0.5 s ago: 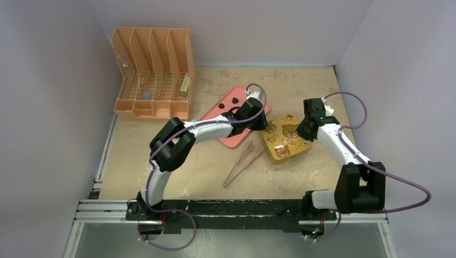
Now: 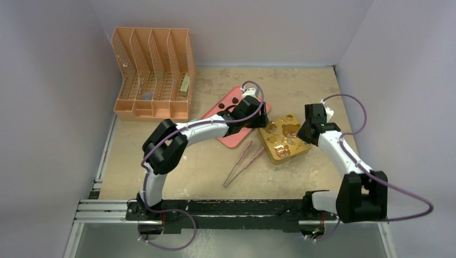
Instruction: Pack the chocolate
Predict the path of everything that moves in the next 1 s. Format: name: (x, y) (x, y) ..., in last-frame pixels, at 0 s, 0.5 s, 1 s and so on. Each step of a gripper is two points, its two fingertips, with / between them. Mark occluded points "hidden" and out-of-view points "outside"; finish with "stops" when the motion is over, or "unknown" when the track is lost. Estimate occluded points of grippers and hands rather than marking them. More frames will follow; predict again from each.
robot's left gripper: (256, 121)/(268, 121) (224, 105)/(240, 104) (195, 105)/(211, 102)
robot's right gripper: (303, 137)/(303, 137) (292, 118)/(311, 126) (286, 115)/(304, 117)

